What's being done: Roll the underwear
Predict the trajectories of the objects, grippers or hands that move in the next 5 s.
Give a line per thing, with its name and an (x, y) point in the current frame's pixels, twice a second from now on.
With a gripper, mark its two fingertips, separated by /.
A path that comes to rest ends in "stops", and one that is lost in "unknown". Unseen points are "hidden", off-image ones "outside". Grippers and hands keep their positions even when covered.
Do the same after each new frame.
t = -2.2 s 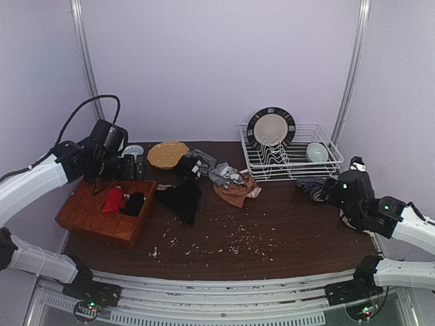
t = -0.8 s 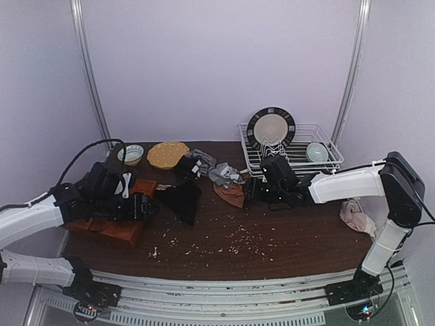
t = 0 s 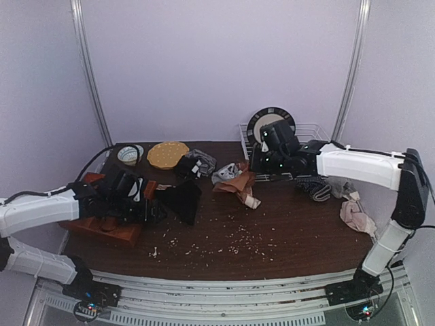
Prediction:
brown boxer briefs with cream waistband: (238, 184) (298, 134) (304, 181) (302, 186) (298, 192) (294, 197) (252, 222) (260, 236) (260, 236) (249, 239) (236, 243)
black underwear: (181, 199) (182, 200) (187, 200) (194, 192) (202, 183) (211, 174) stops
light grey underwear: (226, 174) (226, 187) (226, 187) (230, 184) (234, 179) (238, 175) stops
left gripper: (166, 216)/(166, 211) (202, 202)/(202, 196) (220, 214)/(221, 206) (217, 197)/(219, 189) (221, 178)/(222, 170) (225, 159)/(225, 152) (190, 180)/(189, 173) (197, 224)/(198, 218) (212, 240)/(213, 234) (202, 237)/(203, 230) (191, 232)/(192, 226)
right gripper: (249, 167)/(249, 163) (299, 90)/(300, 86) (313, 140)/(314, 136) (310, 147)/(311, 143) (302, 154)/(303, 150) (295, 161)/(295, 157) (276, 192)/(276, 188) (275, 227)/(273, 218) (241, 258)/(236, 246) (234, 253)/(230, 243) (234, 245)/(231, 237)

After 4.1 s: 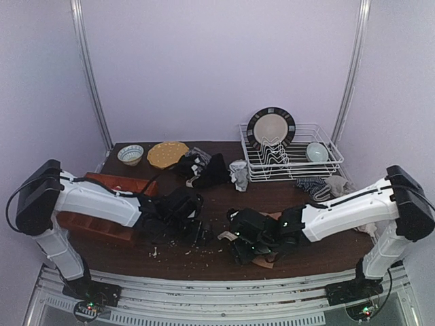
brown boxer briefs with cream waistband: (260, 236) (246, 240) (233, 244) (219, 248) (219, 252) (234, 250) (236, 252) (234, 251) (233, 250) (240, 251) (243, 248)
left gripper: (210, 240)/(211, 233) (199, 236)/(200, 229) (188, 231)/(189, 226) (176, 226)/(177, 221) (160, 214)/(161, 206) (184, 225)/(186, 218) (215, 225)/(217, 217) (228, 226)/(232, 215) (210, 236)/(214, 224) (197, 251)/(201, 240) (198, 254)/(202, 243)
right gripper: (235, 260)/(230, 247) (234, 252)/(231, 242) (233, 243)/(232, 236) (232, 234)/(232, 230) (237, 228)/(237, 223) (260, 243)/(258, 237) (275, 260)/(272, 250) (279, 263)/(276, 251) (266, 259)/(263, 250) (270, 239)/(267, 233) (273, 243)/(269, 235)

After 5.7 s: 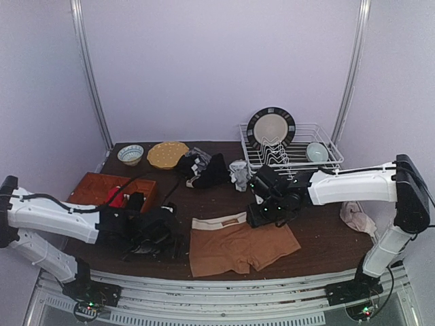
brown boxer briefs with cream waistband: (241, 243) (241, 243) (241, 243) (242, 242) (243, 240) (241, 240) (234, 241) (227, 242) (222, 243) (234, 244) (241, 243)
left gripper: (182, 255)/(184, 242) (169, 261)/(170, 250) (174, 261)/(175, 251) (187, 268)/(188, 256) (201, 262)/(202, 257) (192, 258)/(192, 255) (184, 255)/(185, 251) (176, 252)/(179, 248) (174, 249)/(177, 245) (207, 250)/(210, 247) (238, 253)/(242, 249)
right gripper: (252, 226)/(248, 218) (197, 232)/(193, 223) (187, 234)/(184, 227) (197, 228)/(195, 224) (205, 218)/(202, 214) (203, 216)/(201, 213) (200, 216)/(198, 213) (198, 217)/(196, 213) (201, 217)/(199, 213) (236, 211)/(234, 208) (260, 210)/(258, 207)

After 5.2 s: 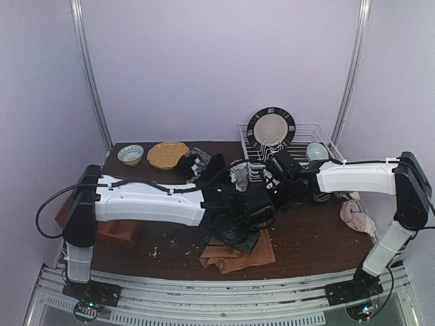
brown boxer briefs with cream waistband: (243, 243) (247, 242) (247, 241) (245, 242) (237, 246) (237, 246) (236, 248) (235, 250) (233, 251) stops
left gripper: (248, 253)/(251, 250) (266, 255)/(269, 251) (234, 246)/(242, 233) (223, 259)/(229, 248) (214, 263)/(219, 255) (198, 265)/(202, 254) (201, 265)/(204, 256) (204, 264)/(207, 258) (202, 263)/(204, 256) (195, 259)/(199, 248) (216, 250)/(225, 242)
right gripper: (265, 211)/(263, 207) (270, 211)/(268, 208) (266, 212)/(262, 206) (266, 235)/(264, 228) (255, 228)/(252, 222) (221, 231)/(217, 224) (215, 230)/(212, 224) (209, 229)/(206, 224) (208, 230)/(205, 225) (216, 232)/(212, 226) (255, 232)/(251, 227)

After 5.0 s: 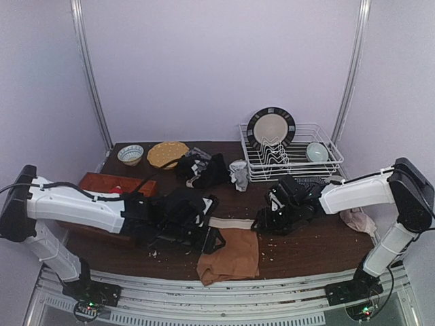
left gripper: (216, 250)/(225, 242) (215, 257)/(221, 247) (205, 258)/(211, 250) (212, 259)/(217, 252) (213, 259)/(218, 253) (208, 262)/(215, 254) (204, 269)/(210, 261) (208, 278)/(216, 270) (208, 280)/(217, 273) (201, 279)/(206, 274) (196, 279)/(198, 274)
right gripper: (256, 232)/(251, 228) (248, 230)/(245, 226) (254, 232)/(252, 229) (248, 228)/(245, 225) (229, 228)/(227, 224) (253, 227)/(250, 223) (241, 234)/(237, 229) (228, 251)/(223, 245) (224, 250)/(219, 244) (214, 237)/(210, 230) (206, 228)/(202, 221)

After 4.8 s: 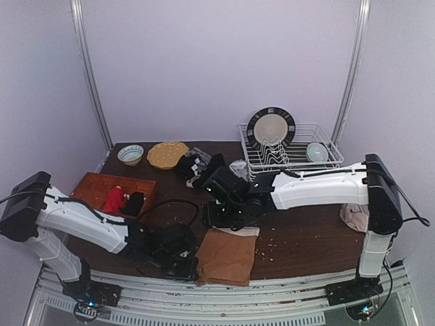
brown boxer briefs with cream waistband: (227, 255) (227, 255) (226, 255) (223, 254) (222, 249) (225, 247) (232, 249) stops
left gripper: (196, 279)/(198, 274) (196, 279)/(198, 274) (195, 279)/(197, 274) (189, 278)/(191, 273) (190, 280)/(194, 276) (195, 281)/(199, 278) (201, 281)/(206, 278) (205, 273)/(211, 269) (205, 259)/(216, 252) (205, 254)/(218, 247) (205, 258)/(220, 247)
right gripper: (207, 228)/(203, 220) (203, 229)/(200, 223) (203, 230)/(200, 226) (207, 229)/(205, 225) (207, 221)/(206, 217) (213, 218)/(213, 214) (225, 218)/(224, 215) (232, 219)/(231, 216) (236, 220)/(236, 217) (239, 220)/(239, 217) (242, 219)/(242, 216)

